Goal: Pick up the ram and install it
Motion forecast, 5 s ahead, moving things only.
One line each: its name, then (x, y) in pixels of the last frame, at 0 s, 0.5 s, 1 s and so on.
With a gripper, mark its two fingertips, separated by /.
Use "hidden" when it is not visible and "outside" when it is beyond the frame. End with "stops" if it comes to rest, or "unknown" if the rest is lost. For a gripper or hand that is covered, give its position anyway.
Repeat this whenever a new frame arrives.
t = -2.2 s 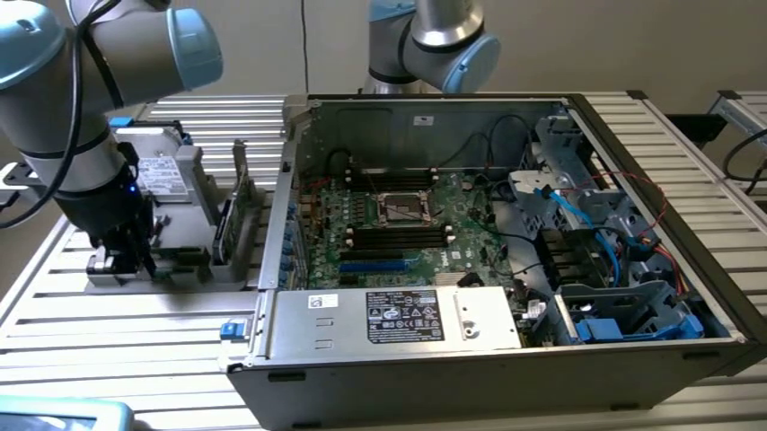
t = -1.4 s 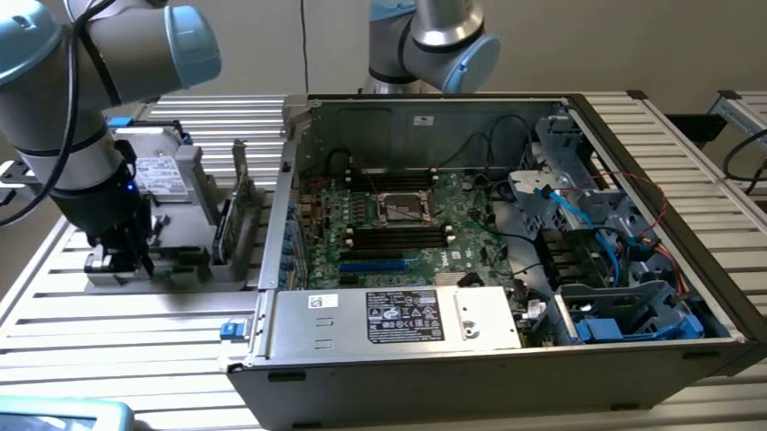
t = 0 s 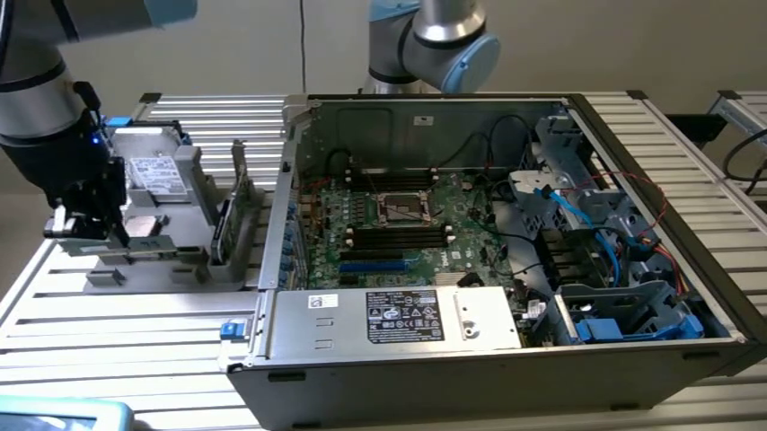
green RAM stick: (117, 245) (109, 235) (100, 223) (89, 211) (78, 201) (68, 194) (58, 186) (58, 178) (74, 170) (89, 162) (116, 155)
gripper: (119, 243)/(118, 245) (110, 232)/(109, 234) (100, 220)/(99, 223) (89, 208)/(88, 210) (76, 198)/(74, 201) (62, 192)/(60, 195) (52, 185)/(49, 188) (60, 175)/(58, 178) (78, 165)/(76, 168) (101, 158)/(99, 161) (125, 151)/(124, 154)

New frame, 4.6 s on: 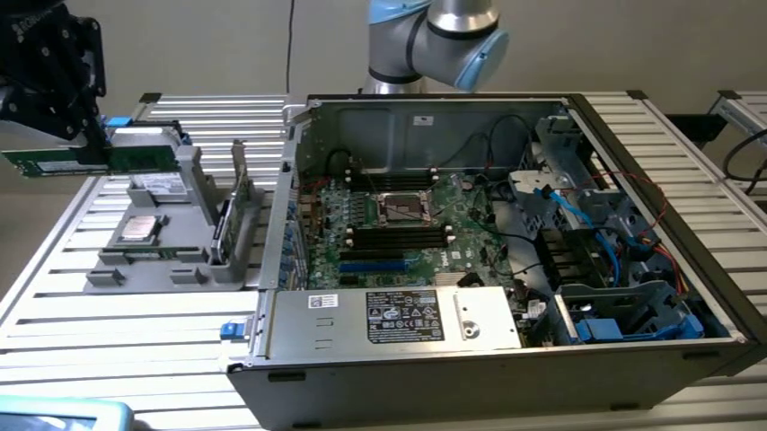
green RAM stick: (92, 160) (121, 154) (149, 148) (176, 145) (203, 147) (230, 149) (258, 152) (287, 153) (315, 155) (342, 157) (368, 159)
gripper: (106, 156)/(104, 159) (130, 150)/(129, 153) (157, 145)/(155, 148) (183, 142)/(182, 146) (209, 145)/(209, 149) (237, 148)/(236, 151) (265, 149)/(264, 153) (293, 150)/(293, 153) (321, 151)/(321, 154) (349, 153)/(349, 157) (375, 156)/(375, 159)

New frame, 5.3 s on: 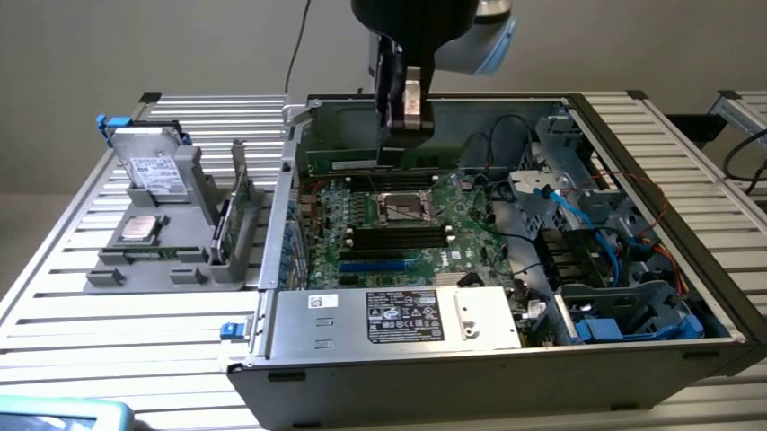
green RAM stick: (383, 160) (408, 163) (425, 165) (425, 161) (422, 155) (419, 149) (406, 149) (401, 154) (400, 160) (398, 165) (398, 167)
gripper: (391, 158)/(391, 161) (415, 162)/(416, 166) (431, 162)/(431, 165) (430, 158)/(431, 161) (426, 151)/(426, 153) (421, 145)/(422, 147) (406, 146)/(406, 149) (404, 152)/(404, 155) (402, 159)/(402, 161) stops

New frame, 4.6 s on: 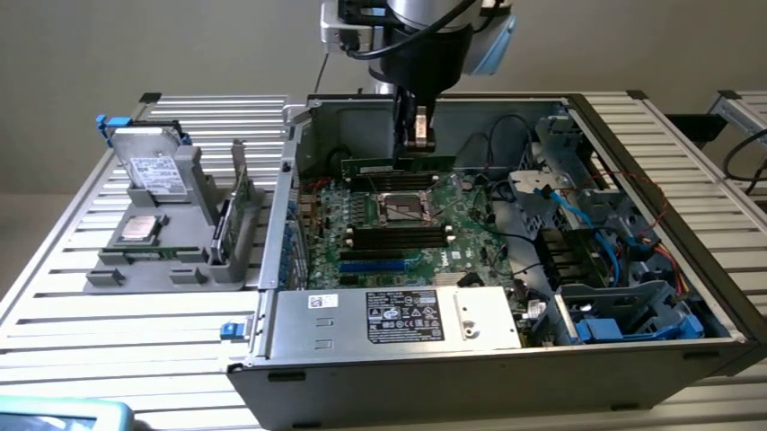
green RAM stick: (398, 166) (398, 167) (398, 168) (398, 169) (398, 173) (400, 180) (401, 187) (402, 194) (403, 199) (404, 204) (405, 210)
gripper: (401, 164)/(401, 166) (401, 164)/(401, 166) (401, 164)/(401, 166) (401, 164)/(401, 166) (401, 169)/(401, 172) (401, 175)/(401, 177) (401, 183)/(401, 185) (403, 192)/(403, 195) (406, 197)/(406, 200) (406, 202)/(406, 205) (407, 207)/(407, 209)

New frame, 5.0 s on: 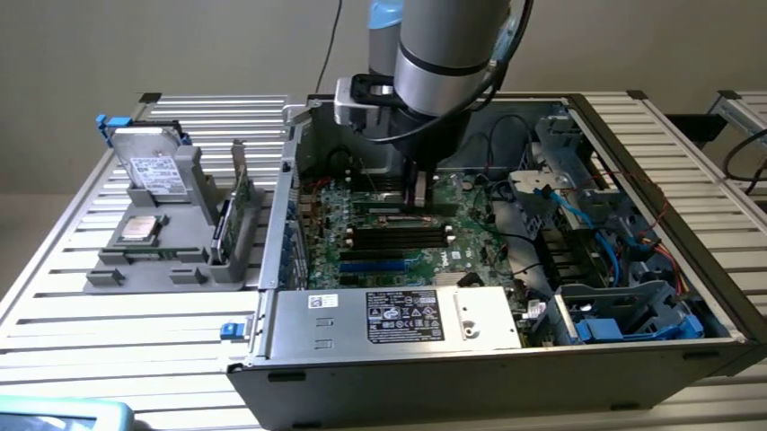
green RAM stick: (405, 210) (406, 213) (406, 215) (405, 218) (404, 219) (401, 220) (400, 223) (399, 226) (399, 228) stops
gripper: (407, 207)/(407, 209) (412, 210)/(412, 212) (410, 213)/(410, 215) (408, 216)/(408, 219) (407, 216)/(407, 218) (403, 217)/(403, 220) (401, 222)/(401, 224) (401, 223)/(401, 225) (400, 225)/(401, 227) stops

